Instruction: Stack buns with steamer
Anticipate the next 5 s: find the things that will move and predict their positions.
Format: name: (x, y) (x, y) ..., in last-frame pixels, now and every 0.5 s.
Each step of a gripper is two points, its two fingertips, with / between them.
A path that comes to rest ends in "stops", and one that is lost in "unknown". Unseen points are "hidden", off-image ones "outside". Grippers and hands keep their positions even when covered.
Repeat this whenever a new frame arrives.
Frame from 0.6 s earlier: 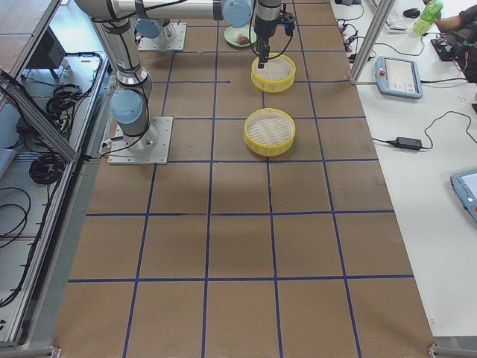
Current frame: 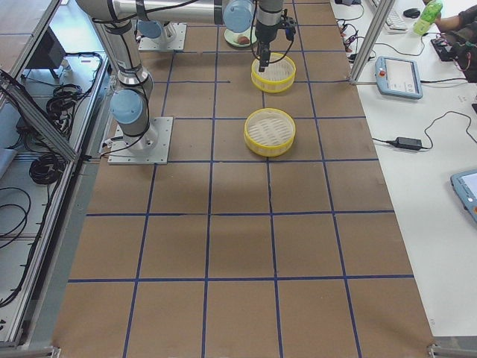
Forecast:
yellow steamer basket: (270, 132) (270, 132) (270, 132) (270, 132) (270, 131) (270, 130) (272, 127) (276, 119) (279, 99) (282, 78) (282, 65)
white bun: hidden hidden hidden (236, 34) (244, 30) (252, 27) (262, 32) (271, 47) hidden hidden hidden
left gripper: outside outside outside (236, 34)/(237, 31) (243, 31)/(244, 28) (251, 28)/(252, 24) (261, 33)/(262, 29) (269, 47)/(269, 42) (263, 42)/(263, 38) (256, 38)/(256, 34) (251, 36)/(251, 32)
right gripper: (262, 72)/(262, 67) (266, 98)/(267, 93) (270, 124)/(271, 119) (275, 150)/(276, 145) (275, 151)/(276, 147) (274, 149)/(275, 146) (276, 146)/(276, 144) (279, 137)/(279, 135) (279, 116)/(279, 114) (279, 94)/(279, 92) (277, 80)/(278, 78)

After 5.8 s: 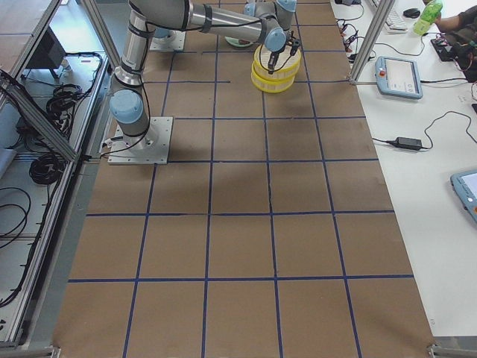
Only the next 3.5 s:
brown bun: (243, 40) (243, 40) (243, 40) hidden hidden hidden hidden (265, 66)
left gripper: (244, 37)/(244, 33) (243, 40)/(243, 36) (245, 41)/(245, 38) (250, 40)/(250, 36) (255, 38)/(255, 35) (260, 40)/(260, 36) (262, 51)/(262, 47) (265, 63)/(265, 59)
right gripper: (270, 74)/(271, 72) (268, 73)/(269, 71) (268, 73)/(269, 71) (270, 73)/(271, 70) (273, 73)/(273, 70) (273, 72)/(274, 69) (269, 68)/(269, 65) (264, 65)/(265, 61)

